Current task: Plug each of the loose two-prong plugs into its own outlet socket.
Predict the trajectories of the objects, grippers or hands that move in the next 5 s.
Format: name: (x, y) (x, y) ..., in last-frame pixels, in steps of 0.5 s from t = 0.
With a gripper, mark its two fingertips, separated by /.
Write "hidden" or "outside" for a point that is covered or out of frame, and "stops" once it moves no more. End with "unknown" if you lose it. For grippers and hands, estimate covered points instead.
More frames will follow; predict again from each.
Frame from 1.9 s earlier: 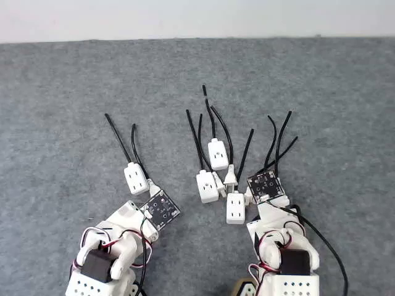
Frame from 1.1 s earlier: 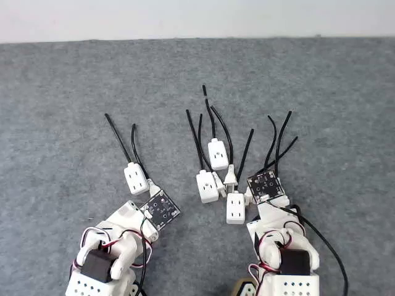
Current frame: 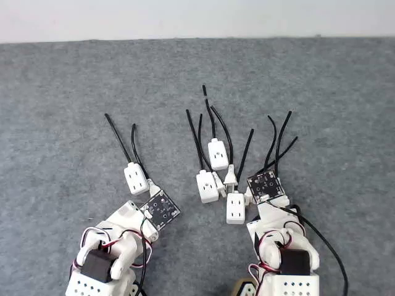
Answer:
left gripper: (142, 210)/(146, 213) (142, 210)/(146, 213) (142, 210)/(145, 213) (141, 210)/(145, 214) (141, 211)/(144, 215) (138, 194)/(143, 197) (135, 178)/(142, 180) (133, 162)/(141, 163) (133, 169)/(173, 190) (130, 181)/(170, 197) (131, 179)/(155, 192)

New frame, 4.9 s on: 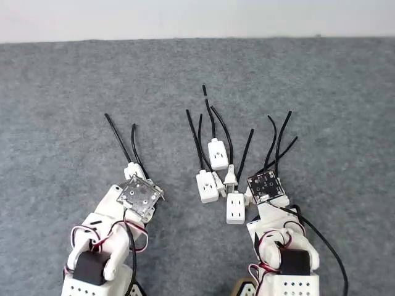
white two-prong plug with curved black cord: (229, 159) (229, 159) (229, 159) (229, 159) (229, 159) (229, 159) (230, 159) (232, 158) (234, 158) (238, 157) (239, 156)
left gripper: (131, 179)/(156, 193) (130, 178)/(151, 189) (129, 176)/(146, 185) (128, 175)/(141, 181) stops
right gripper: (259, 199)/(264, 197) (253, 179)/(259, 178) (246, 160)/(254, 158) (239, 141)/(249, 139) (232, 155)/(246, 153) (225, 170)/(244, 168) (228, 172)/(248, 169) (230, 173)/(253, 170) (233, 174)/(256, 171) (236, 173)/(254, 170) (237, 171)/(251, 169)

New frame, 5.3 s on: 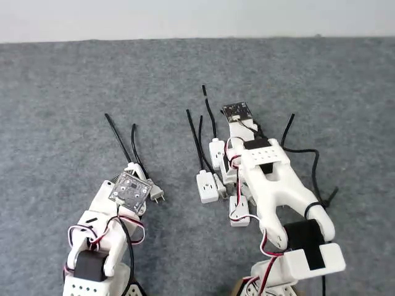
white two-prong plug with curved black cord: (239, 155) (242, 133) (237, 140) (231, 147) (225, 149) (217, 147) (216, 123) (216, 93) (206, 71) (157, 83) (109, 94)
white socket with nicked black cord: (217, 144) (217, 144) (217, 144) (217, 144) (214, 144) (208, 144) stops
white two-prong plug with black cord: (213, 172) (213, 172) (213, 172) (213, 172) (210, 172) (206, 173) (205, 173) (205, 173) (205, 173) hidden hidden
left gripper: (128, 173)/(141, 179) (128, 173)/(141, 179) (129, 173)/(141, 179) (129, 173)/(142, 179) (130, 173)/(142, 179) (130, 173)/(142, 179) (133, 168)/(143, 172) (138, 162)/(145, 164) (144, 158)/(150, 160) (157, 165)/(167, 170) (171, 171)/(184, 180)
right gripper: (238, 170)/(248, 168) (244, 147)/(253, 144) (238, 154)/(247, 151) (231, 161)/(241, 158) (224, 164)/(234, 160) (217, 163)/(226, 159) (217, 143)/(227, 139) (220, 118)/(230, 114) (214, 101)/(224, 96) (173, 115)/(183, 108) (133, 129)/(143, 120)

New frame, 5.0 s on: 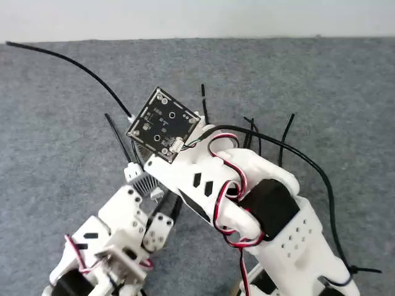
white two-prong plug with curved black cord: (109, 94) (139, 118) (144, 122) (150, 133) (166, 159) (182, 185) (187, 182) (184, 160) (181, 139) (177, 132) (174, 132)
left gripper: (171, 171)/(184, 180) (167, 151)/(177, 159) (176, 167)/(183, 174) (180, 175)/(187, 181) (183, 171)/(188, 178) (185, 167)/(190, 174) (176, 159)/(181, 165) (158, 148)/(166, 152) (140, 137)/(152, 140) (136, 133)/(148, 135) (138, 133)/(150, 135)
right gripper: (133, 129)/(143, 120) (160, 152)/(171, 139) (166, 154)/(175, 142) (166, 157)/(175, 144) (169, 169)/(179, 157) (173, 182)/(183, 170) (178, 178)/(187, 167) (183, 163)/(190, 154) (188, 149)/(194, 141) (189, 144)/(194, 136) (190, 144)/(194, 136)

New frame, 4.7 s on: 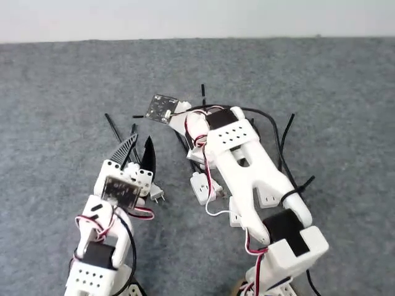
white two-prong plug with curved black cord: (174, 133) (175, 132) (173, 129) (160, 119) (137, 126) (122, 134) (130, 143) (138, 151) (143, 150) (166, 135) (187, 127)
left gripper: (138, 133)/(150, 136) (139, 133)/(151, 135) (140, 133)/(151, 134) (145, 134)/(157, 137) (168, 142)/(180, 146) (174, 146)/(186, 151) (175, 147)/(186, 152) (175, 147)/(186, 152) (175, 147)/(186, 152) (175, 147)/(186, 152) (169, 142)/(179, 146)
right gripper: (189, 144)/(193, 136) (191, 143)/(195, 135) (190, 140)/(194, 132) (177, 130)/(180, 122) (157, 136)/(159, 126) (148, 143)/(151, 133) (150, 145)/(153, 135) (151, 147)/(154, 137) (155, 145)/(158, 135) (177, 134)/(180, 124) (200, 133)/(203, 125)

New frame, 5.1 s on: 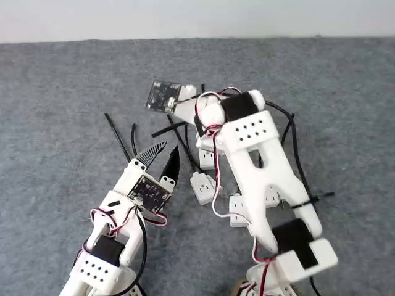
white two-prong plug with curved black cord: (191, 126) (199, 143) (197, 136) (197, 136) (193, 136) stops
right gripper: (204, 134)/(207, 125) (216, 150)/(216, 142) (214, 144)/(213, 136) (214, 145)/(212, 136) (209, 145)/(207, 136) stops

